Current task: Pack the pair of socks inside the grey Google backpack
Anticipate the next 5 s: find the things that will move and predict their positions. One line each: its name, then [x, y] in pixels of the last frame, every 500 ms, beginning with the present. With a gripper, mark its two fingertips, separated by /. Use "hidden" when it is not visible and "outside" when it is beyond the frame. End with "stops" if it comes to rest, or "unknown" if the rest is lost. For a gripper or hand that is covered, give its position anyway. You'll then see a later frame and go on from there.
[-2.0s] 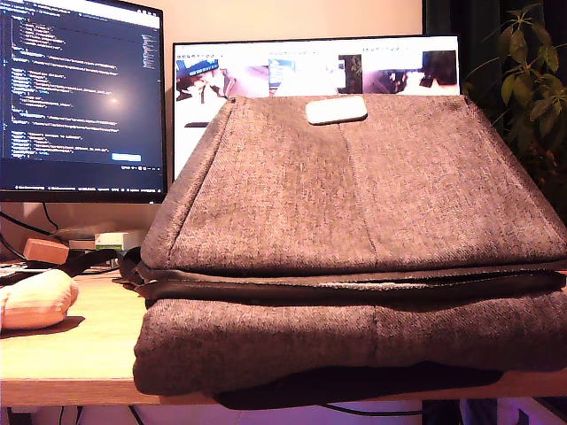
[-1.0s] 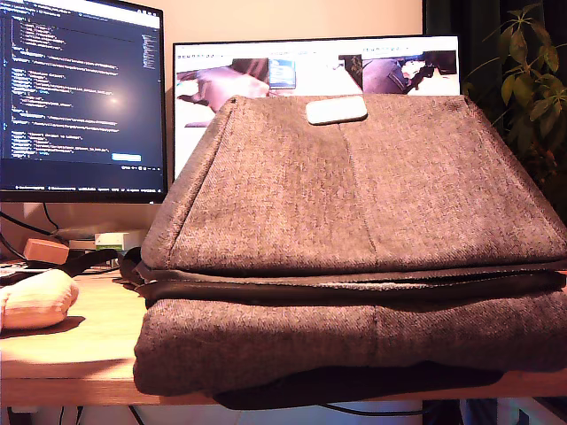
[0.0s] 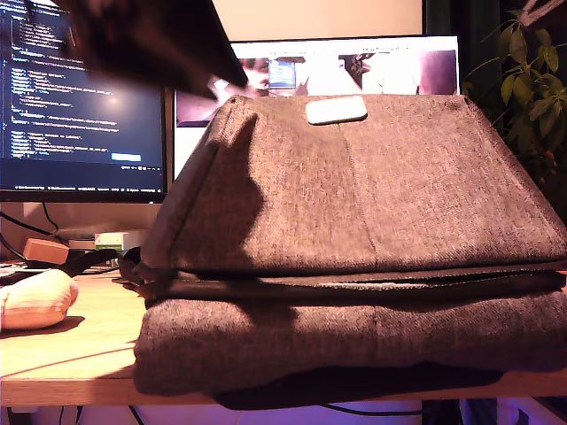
grey backpack: [356, 248] [361, 250] [370, 240] [385, 212] [382, 212] [381, 211] [380, 210] [381, 210] [372, 208] [350, 197] [328, 186]
left gripper: [215, 99]/[247, 87] [219, 130]/[276, 124] [237, 118]/[292, 117] [276, 42]/[291, 42] [269, 43]/[283, 42] [265, 46]/[280, 46] [264, 46]/[278, 45] [261, 47]/[277, 47] [231, 47]/[251, 46] [163, 40]/[185, 38] [94, 34]/[118, 30]
right gripper: [519, 21]/[524, 25] [514, 36]/[519, 40] [497, 42]/[504, 51] [462, 35]/[474, 53] [434, 66]/[445, 81] [391, 134]/[394, 177] [367, 147]/[369, 184] [376, 150]/[378, 167] [378, 127]/[380, 138] [366, 71]/[370, 81] [354, 16]/[360, 25]

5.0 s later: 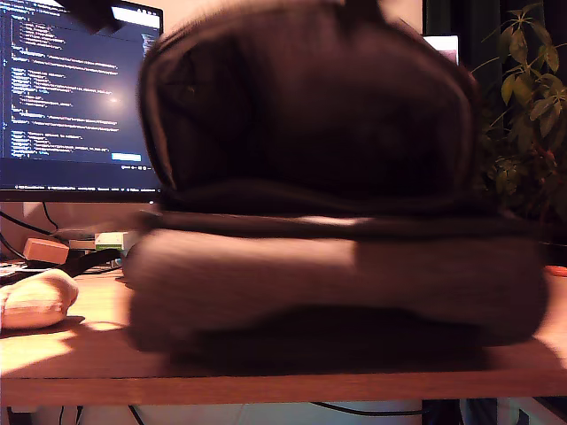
grey backpack: [328, 186] [319, 179] [314, 179] [313, 180] [313, 180] [314, 176] [316, 165] [317, 155] [330, 153] [332, 153] [320, 154]
pair of cream socks: [34, 301] [34, 301] [34, 301] [30, 301] [25, 302] [31, 260] [53, 157] [75, 53] [155, 37] [270, 81] [266, 104]
left gripper: [94, 34]/[118, 30] [58, 133]/[86, 139] [28, 229]/[51, 233] [21, 270]/[37, 276] [19, 298]/[28, 307] [38, 265]/[45, 276] [90, 141]/[98, 150] [142, 18]/[152, 24] [235, 0]/[248, 0] [339, 25]/[351, 33] [322, 72]/[332, 83]
right gripper: [354, 16]/[360, 25] [340, 3]/[345, 11] [332, 1]/[337, 9] [331, 1]/[337, 10] [332, 2]/[338, 11] [333, 3]/[338, 12] outside outside outside outside outside

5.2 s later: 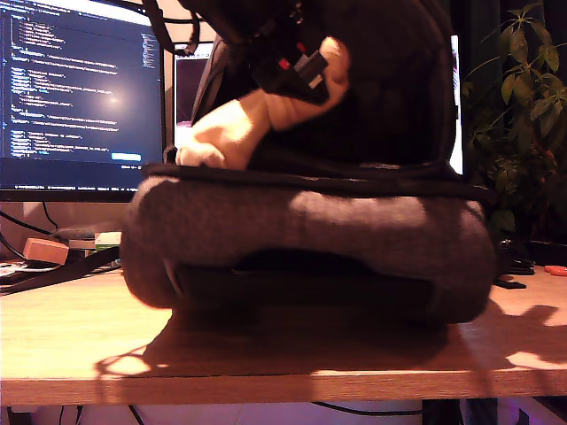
grey backpack: [315, 155] [307, 147] [306, 145] [309, 145] [313, 146] [315, 151] [314, 158] [316, 151] [322, 134] [320, 124] [310, 125]
pair of cream socks: [264, 113] [254, 94] [261, 90] [272, 91] [284, 93] [288, 101] [283, 115] [282, 118] hidden hidden hidden
left gripper: [315, 90]/[325, 103] [307, 70]/[317, 80] [318, 73]/[331, 84] [298, 51]/[315, 63] [270, 22]/[291, 35] [232, 15]/[253, 19] [216, 58]/[229, 51] [239, 101]/[247, 94] outside outside outside

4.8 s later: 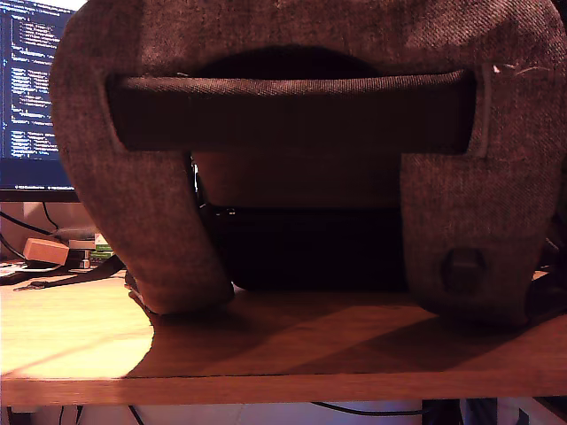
grey backpack: [312, 124] [308, 127] [308, 127] [305, 128] [291, 134] [291, 145] [291, 151] [297, 172] [306, 197] [315, 221] [315, 233]
right gripper: outside outside outside outside outside outside outside outside outside [301, 159]/[307, 168] [336, 60]/[367, 75]

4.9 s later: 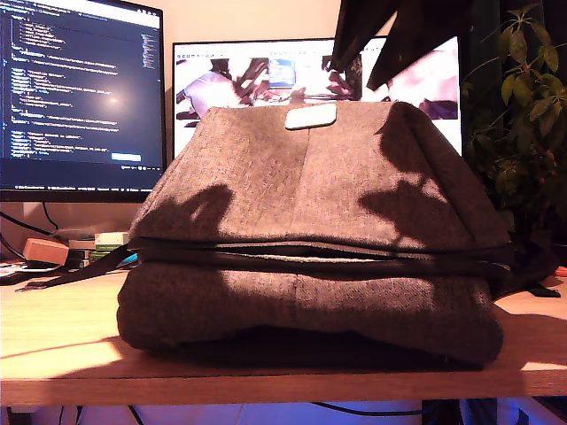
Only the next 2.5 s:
right gripper: [333, 72]/[370, 89] [346, 11]/[353, 17] [446, 64]/[461, 78] [514, 53]/[524, 61] outside outside

